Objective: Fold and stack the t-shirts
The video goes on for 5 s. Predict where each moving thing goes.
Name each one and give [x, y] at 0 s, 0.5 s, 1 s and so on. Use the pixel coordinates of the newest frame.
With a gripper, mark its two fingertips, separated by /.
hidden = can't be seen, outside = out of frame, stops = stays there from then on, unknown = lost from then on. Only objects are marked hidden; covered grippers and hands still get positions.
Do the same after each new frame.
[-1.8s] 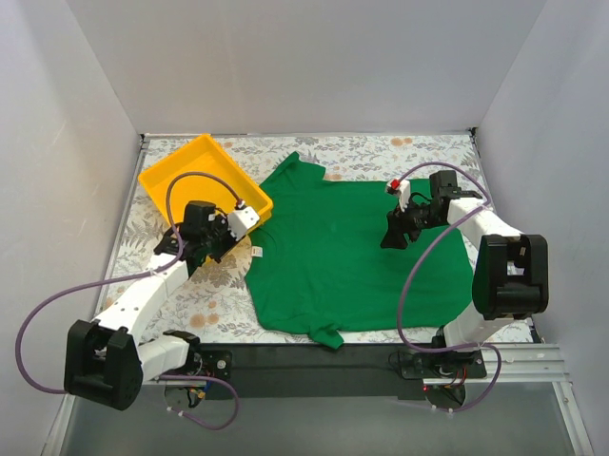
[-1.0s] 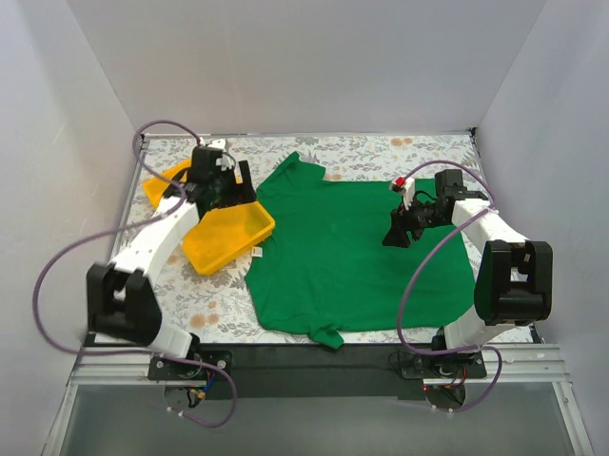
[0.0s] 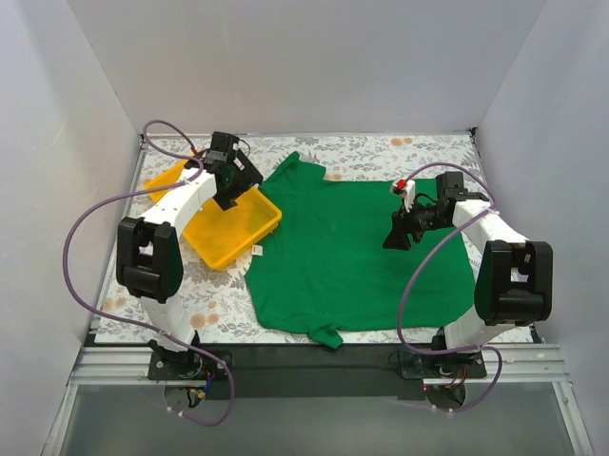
yellow plastic tray: [212, 205] [209, 203] [194, 190] [171, 181] stops
robot's left gripper: [235, 204]/[258, 184] [250, 201]/[252, 199] [232, 205]/[236, 205] [205, 194]/[210, 194] [196, 168]/[228, 162] [229, 240]/[251, 226] [262, 174]/[279, 172] [274, 164]/[288, 170] [288, 154]/[298, 162] [294, 151]/[295, 152] [295, 158]/[296, 159]
robot's right gripper: [383, 245]/[390, 234] [387, 244]/[394, 233] [387, 245]/[394, 234] [389, 245]/[396, 235] [393, 245]/[401, 235] [383, 269]/[386, 253] [419, 197]/[431, 189] [414, 195]/[424, 190] [412, 197]/[422, 192] [411, 198]/[420, 193] [429, 161]/[439, 160]

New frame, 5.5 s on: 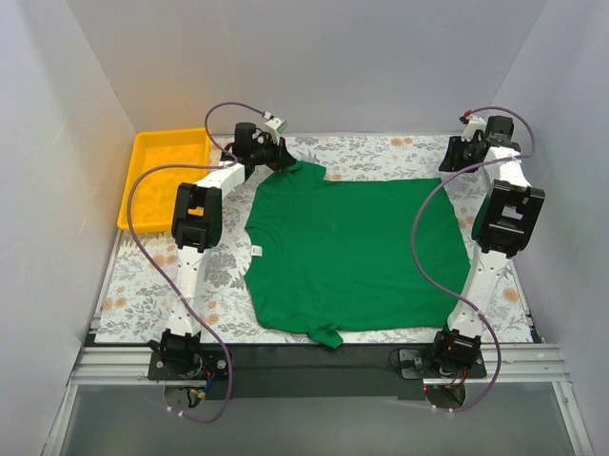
green t-shirt: [353, 253] [353, 253] [353, 251] [358, 224] [368, 144] [339, 219] [335, 285] [337, 245] [339, 233] stops
robot's left gripper: [295, 161]/[296, 161] [295, 162]/[297, 163] [292, 158]/[293, 158] [264, 115]/[266, 117] [131, 37]/[136, 41] [165, 38]/[169, 41] [263, 154]/[265, 155] [253, 144]/[255, 144] [255, 139]/[256, 139] [264, 153]/[266, 153] [263, 157]/[265, 157]
robot's right gripper: [439, 169]/[449, 169] [434, 179]/[441, 179] [434, 189]/[434, 189] [465, 159]/[465, 159] outside [555, 82]/[555, 82] [440, 186]/[440, 186] [429, 159]/[429, 159] [430, 149]/[430, 149] [432, 155]/[432, 155] [435, 163]/[435, 163]

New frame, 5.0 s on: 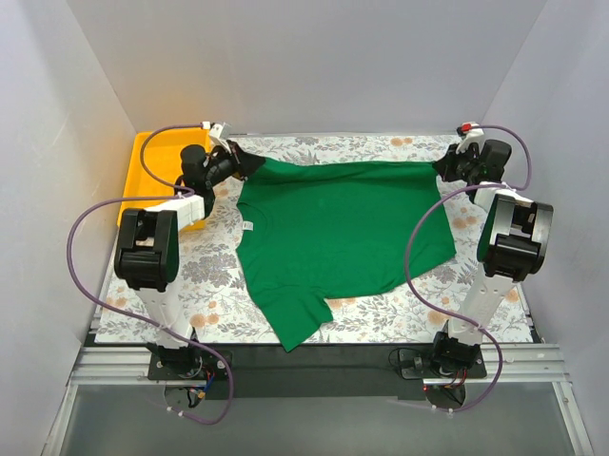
green t-shirt: [339, 237] [339, 242] [339, 246] [340, 249] stops
robot's left gripper: [263, 158]/[265, 159] [264, 164]/[265, 164] [265, 173]/[266, 173] [268, 182]/[269, 183] [276, 200]/[277, 200] [278, 222]/[285, 225] [272, 203]/[287, 205] [277, 214]/[286, 215] [282, 217]/[285, 218] [295, 232]/[304, 236] [287, 210]/[302, 216]
robot's right gripper: [435, 163]/[435, 163] [438, 163]/[438, 163] [438, 163]/[438, 163] [441, 179]/[454, 178] [446, 186]/[461, 184] [440, 195]/[454, 193] [430, 211]/[443, 206] [422, 223]/[435, 218] [422, 223]/[435, 218] [422, 224]/[434, 220] [421, 228]/[434, 223]

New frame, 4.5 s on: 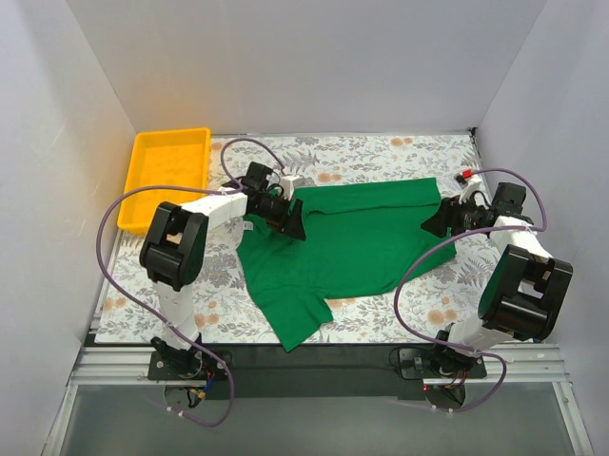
robot's left gripper: [295, 233]/[305, 238] [286, 208]/[301, 214] [305, 228]/[308, 229] [314, 240]/[321, 244] [250, 218]/[267, 214] [253, 264]/[266, 256] [254, 271]/[266, 262] [258, 281]/[266, 273] [264, 323]/[276, 313] [268, 350]/[282, 343] [286, 345]/[296, 341]
robot's right gripper: [422, 225]/[434, 220] [421, 228]/[433, 223] [421, 229]/[433, 224] [420, 231]/[433, 226] [427, 250]/[438, 240] [422, 245]/[432, 240] [419, 244]/[428, 240] [424, 241]/[424, 241] stops

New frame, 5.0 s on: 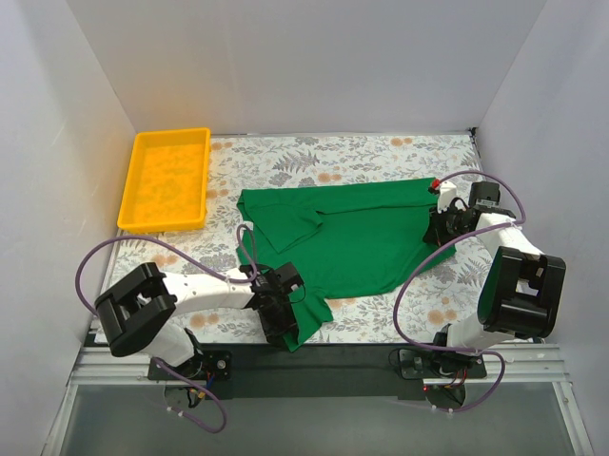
green t-shirt: [340, 252] [340, 250] [339, 237] [342, 231] [345, 227] [346, 226] stops
robot's left gripper: [286, 345]/[296, 341] [293, 334]/[295, 333] [282, 272]/[284, 270] [273, 238]/[274, 237] [276, 216]/[277, 214] [278, 209]/[279, 207] [279, 204]/[280, 202] [282, 199]/[283, 198] [284, 191]/[285, 190] [287, 190]/[288, 188] [261, 188]/[277, 178]
robot's right gripper: [425, 238]/[425, 238] [427, 238]/[427, 238] [446, 228]/[446, 228] [443, 234]/[443, 234] [441, 228]/[441, 228] [441, 226]/[441, 226] [444, 224]/[444, 224] [445, 224]/[445, 224] [442, 223]/[452, 222] [442, 221]/[452, 220] [406, 225]/[415, 217]

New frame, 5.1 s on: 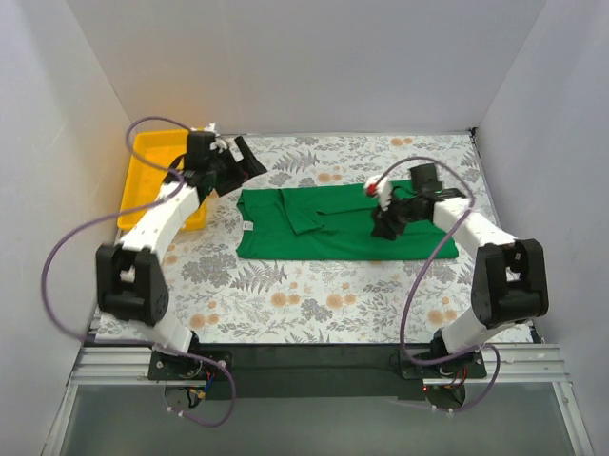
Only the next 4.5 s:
green t-shirt: [346, 221] [346, 221] [346, 221] [347, 221] [348, 220] [348, 221] [346, 222] [337, 225] stops
robot's left gripper: [240, 184]/[265, 169] [207, 223]/[234, 211] [207, 239]/[234, 227] [208, 241]/[234, 229] [217, 243]/[239, 229] [239, 281]/[254, 259] [246, 253]/[247, 251] [228, 260]/[239, 247] [214, 241]/[233, 222] [224, 251]/[242, 233]
robot's right gripper: [371, 235]/[375, 223] [306, 236]/[308, 222] [300, 232]/[302, 222] [303, 219]/[303, 219] [340, 200]/[354, 185] [351, 245]/[357, 227] [368, 244]/[375, 227] [369, 241]/[376, 222] [383, 180]/[394, 172] [423, 191]/[435, 189]

